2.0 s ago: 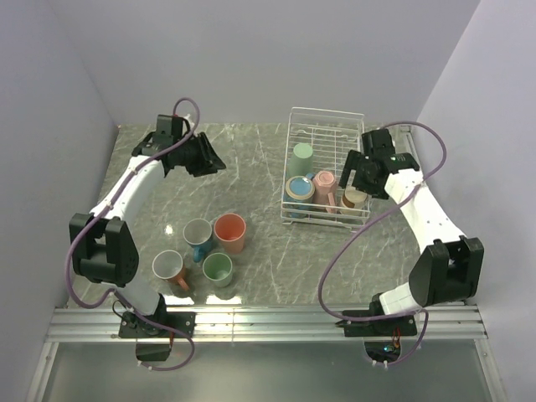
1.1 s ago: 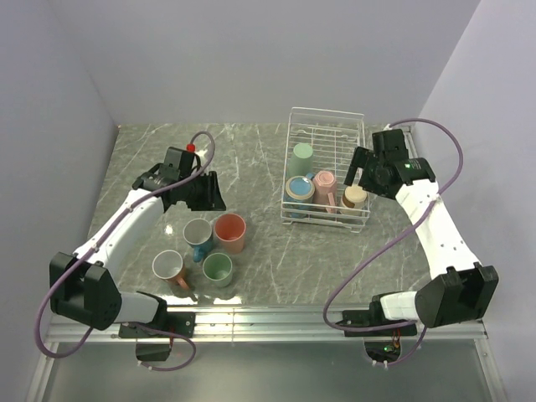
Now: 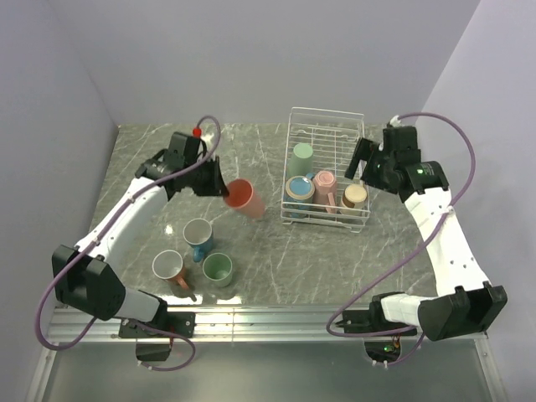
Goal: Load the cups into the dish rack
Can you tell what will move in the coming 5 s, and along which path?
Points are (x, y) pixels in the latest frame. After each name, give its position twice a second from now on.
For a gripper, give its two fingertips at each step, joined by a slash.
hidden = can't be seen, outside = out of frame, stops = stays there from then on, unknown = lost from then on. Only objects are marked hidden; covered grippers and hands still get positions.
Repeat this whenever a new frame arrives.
salmon pink tumbler: (244, 199) (259, 147) (269, 140) (267, 135) (288, 123) (326, 131) (345, 157) (347, 174) stops
robot's left gripper: (228, 194)/(228, 194) (240, 146)/(240, 146) (247, 143)/(247, 143) (245, 139)/(245, 139) (241, 150)/(245, 143) (211, 182)/(223, 175) (201, 187)/(215, 181) (201, 188)/(214, 182) (201, 190)/(214, 184) (200, 194)/(213, 189) (204, 222)/(219, 218)
robot's right gripper: (348, 173)/(376, 183) (302, 134)/(308, 151) (291, 124)/(288, 140) (283, 129)/(280, 141) (288, 125)/(286, 138) (336, 119)/(349, 131) (352, 150)/(372, 159) (344, 166)/(365, 171) (340, 172)/(360, 174) (338, 171)/(365, 175) (343, 150)/(373, 156)

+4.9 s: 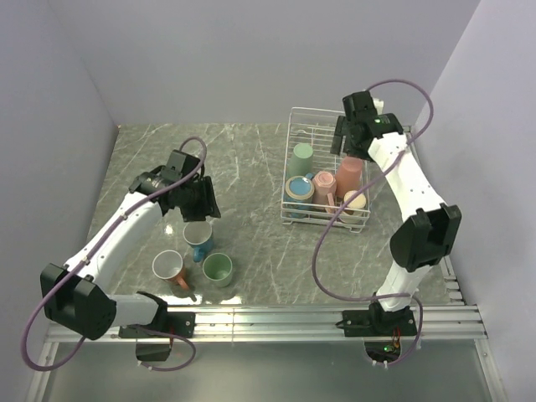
blue mug with flower: (199, 237) (199, 237) (205, 227) (234, 174) (259, 130) (266, 128) (273, 134) (277, 136) (313, 125) (337, 135) (328, 149)
robot's left gripper: (205, 218)/(219, 214) (207, 234)/(221, 231) (212, 233)/(213, 233) (226, 155)/(226, 155) (253, 116)/(253, 116) (253, 120)/(253, 120) (262, 125)/(262, 125) (264, 132)/(260, 123) (236, 147)/(244, 138) (221, 163)/(233, 156) (218, 166)/(230, 160)
robot's right gripper: (342, 154)/(371, 159) (343, 142)/(373, 150) (343, 142)/(373, 149) (329, 119)/(358, 128) (288, 131)/(298, 141) (286, 119)/(290, 127) (275, 124)/(280, 129) (276, 128)/(282, 134) (321, 97)/(335, 106) (329, 126)/(349, 133) (322, 141)/(342, 145)

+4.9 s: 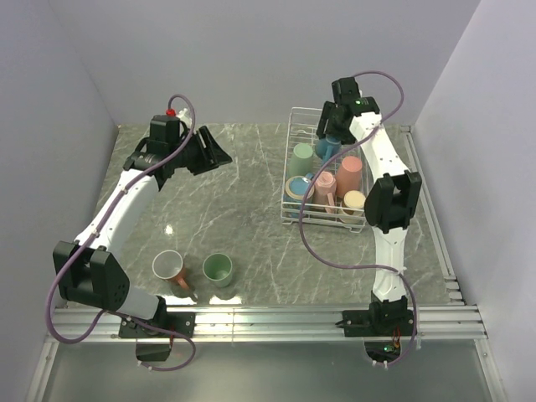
light green cup: (218, 270) (218, 270) (218, 270) (218, 270) (218, 270) (218, 270) (218, 270) (225, 256) (244, 201) (264, 147) (266, 128)
robot's left gripper: (218, 165)/(231, 159) (217, 170)/(229, 164) (212, 186)/(225, 180) (207, 197)/(220, 191) (211, 227)/(224, 224) (201, 247)/(213, 245) (201, 264)/(212, 261) (209, 264)/(209, 264) (228, 177)/(228, 177) (254, 143)/(254, 143) (253, 132)/(253, 132)
robot's right gripper: (322, 138)/(341, 143) (319, 151)/(338, 155) (318, 151)/(338, 155) (318, 150)/(343, 155) (337, 111)/(366, 120) (331, 140)/(359, 149) (331, 146)/(358, 155) (332, 146)/(360, 155) (326, 122)/(353, 132) (295, 128)/(300, 147) (286, 111)/(284, 130)

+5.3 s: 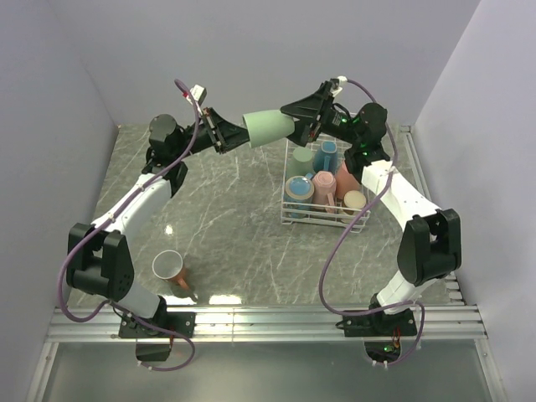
light green cup: (268, 127) (267, 128) (298, 124) (334, 121) (352, 121) (348, 138) (350, 148) stops
robot's left gripper: (255, 134)/(255, 134) (254, 134)/(254, 134) (225, 148)/(234, 137) (182, 167)/(203, 150) (179, 181)/(203, 168) (181, 188)/(204, 175) (181, 194)/(206, 181) (184, 195)/(208, 182) (191, 182)/(214, 168) (188, 122)/(210, 105) (169, 165)/(195, 147)
robot's right gripper: (281, 109)/(276, 127) (273, 119)/(272, 132) (294, 97)/(299, 110) (332, 114)/(347, 125) (351, 110)/(368, 119) (343, 131)/(361, 138) (345, 140)/(362, 146) (343, 141)/(362, 147) (351, 119)/(374, 128) (291, 126)/(314, 130) (257, 159)/(278, 156)

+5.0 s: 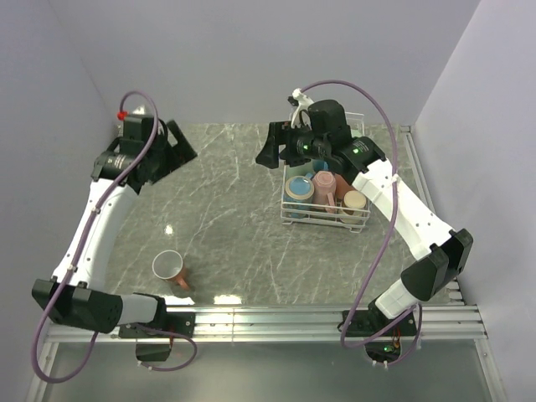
orange mug with flower: (170, 268) (170, 268) (170, 268) (170, 268) (176, 267) (177, 261) (200, 227) (213, 197) (224, 167) (253, 129) (265, 118)
robot's left gripper: (169, 170)/(195, 153) (170, 234)/(196, 217) (174, 252)/(199, 234) (176, 262)/(198, 247) (188, 257)/(188, 257) (189, 250)/(189, 250) (209, 216)/(209, 216) (232, 198)/(232, 198) (232, 159)/(232, 159) (247, 117)/(247, 117) (254, 111)/(254, 111)
robot's right gripper: (257, 159)/(278, 156) (257, 167)/(278, 164) (264, 171)/(286, 168) (265, 174)/(287, 171) (267, 177)/(288, 174) (267, 177)/(289, 173) (267, 177)/(290, 174) (272, 179)/(295, 176) (274, 177)/(296, 175) (268, 170)/(283, 169) (275, 154)/(286, 155)

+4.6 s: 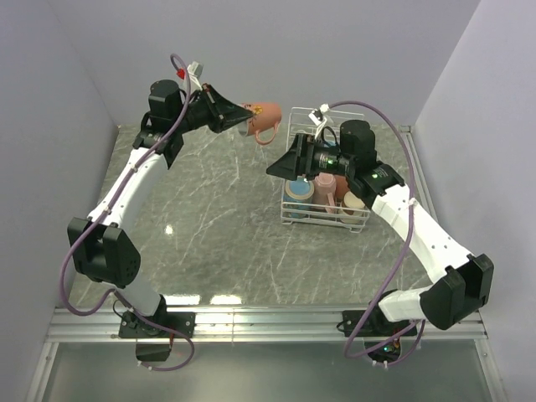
orange mug with flower: (260, 119) (266, 117) (268, 125) (269, 123) (272, 119) (277, 118) (280, 124) (291, 113) (312, 101) (318, 112) (313, 120)
robot's left gripper: (251, 113)/(251, 113) (254, 111)/(254, 111) (255, 119)/(255, 119) (257, 118)/(257, 118) (262, 117)/(262, 117) (264, 118)/(264, 118) (266, 123)/(266, 123) (258, 137)/(266, 126) (225, 151)/(244, 140) (225, 159)/(245, 147) (231, 163)/(250, 150)
robot's right gripper: (268, 169)/(281, 168) (277, 150)/(287, 152) (271, 133)/(280, 137) (273, 133)/(277, 136) (263, 134)/(269, 140) (262, 137)/(266, 142) (271, 142)/(272, 144) (282, 136)/(283, 137) (307, 106)/(310, 107) (314, 128)/(317, 129) (308, 139)/(311, 140)

